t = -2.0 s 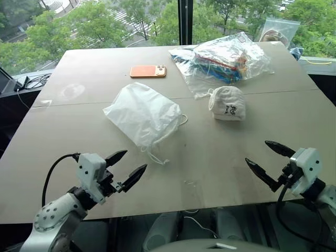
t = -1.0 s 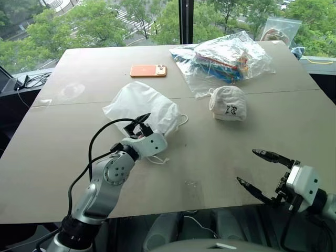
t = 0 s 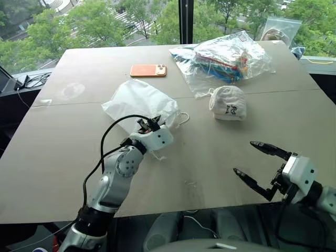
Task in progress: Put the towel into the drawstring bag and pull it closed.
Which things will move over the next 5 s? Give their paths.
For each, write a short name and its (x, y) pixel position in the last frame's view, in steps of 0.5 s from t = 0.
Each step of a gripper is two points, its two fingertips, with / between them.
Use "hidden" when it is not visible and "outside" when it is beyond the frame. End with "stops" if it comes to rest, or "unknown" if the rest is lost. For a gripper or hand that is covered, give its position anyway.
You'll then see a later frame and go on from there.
white drawstring bag: (142, 111) (145, 108) (150, 109) (148, 110) (147, 110) (146, 112) (145, 111) (144, 115) (143, 111) stops
rolled white towel with black print: (227, 103) (227, 103) (224, 101) (220, 97) (220, 96) (219, 96) (218, 95) (209, 96) (198, 128) (205, 134) (203, 135)
left gripper: (161, 115)/(165, 122) (160, 113)/(162, 115) (167, 111)/(168, 113) (166, 110)/(167, 112) (163, 109)/(165, 111) (165, 111)/(166, 112) (164, 114)/(166, 115) (162, 114)/(163, 115) (160, 114)/(161, 115) (161, 115)/(162, 117) (161, 116)/(163, 118)
right gripper: (250, 142)/(233, 169) (246, 121)/(227, 144) (241, 103)/(223, 123) (232, 98)/(221, 116) (231, 94)/(224, 106) (230, 96)/(228, 100) (223, 94)/(221, 98) (219, 100)/(216, 106) (214, 131)/(210, 135) (228, 129)/(214, 139) (219, 122)/(206, 132)

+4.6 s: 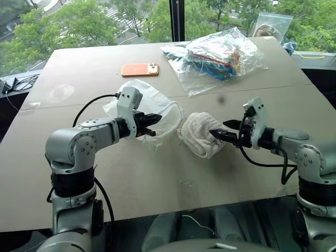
white drawstring bag: (145, 109) (144, 111) (143, 112) (146, 112) (152, 111) (148, 104) (133, 91) (136, 80) (145, 94) (155, 111) (160, 111)
rolled white towel with black print: (204, 135) (203, 135) (202, 135) (194, 136) (185, 136) (178, 128) (174, 119) (174, 108) (174, 115) (173, 126) (174, 123)
left gripper: (161, 115)/(162, 117) (161, 116)/(163, 118) (162, 117)/(163, 119) (165, 115)/(166, 117) (168, 113)/(170, 114) (169, 119)/(171, 120) (168, 132)/(170, 133) (167, 120)/(168, 122) (172, 117)/(173, 119) (174, 115)/(175, 117) (174, 108)/(176, 110)
right gripper: (223, 123)/(209, 131) (219, 122)/(206, 132) (215, 122)/(203, 132) (205, 125)/(195, 134) (195, 128)/(186, 135) (188, 124)/(182, 129) (184, 118)/(181, 123) (185, 107)/(183, 111) (188, 116)/(181, 124) (188, 128)/(177, 141) (201, 123)/(188, 136)

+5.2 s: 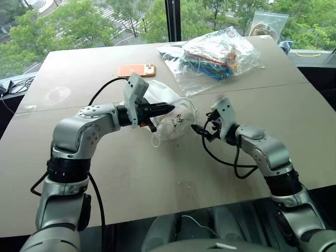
white drawstring bag: (161, 110) (160, 109) (161, 103) (162, 104) (163, 105) (168, 100) (170, 71) (172, 58) (183, 55) (192, 71) (204, 113)
rolled white towel with black print: (174, 122) (174, 120) (173, 113) (178, 115) (183, 115) (178, 114) (173, 76) (173, 59) (182, 73) (191, 90) (203, 114)
left gripper: (174, 106)/(175, 107) (174, 104)/(175, 105) (169, 100)/(171, 101) (157, 116)/(162, 121) (148, 127)/(157, 135) (137, 115)/(141, 120) (110, 44)/(112, 46) (94, 5)/(97, 5) (90, 17)/(93, 18) (96, 41)/(98, 42) (138, 107)/(140, 108)
right gripper: (205, 115)/(191, 125) (206, 118)/(203, 120) (212, 101)/(210, 103) (210, 108)/(208, 110) (208, 113)/(206, 115) (219, 104)/(217, 106) (246, 42)/(243, 44) (265, 0)/(262, 0) outside outside (242, 143)/(239, 145)

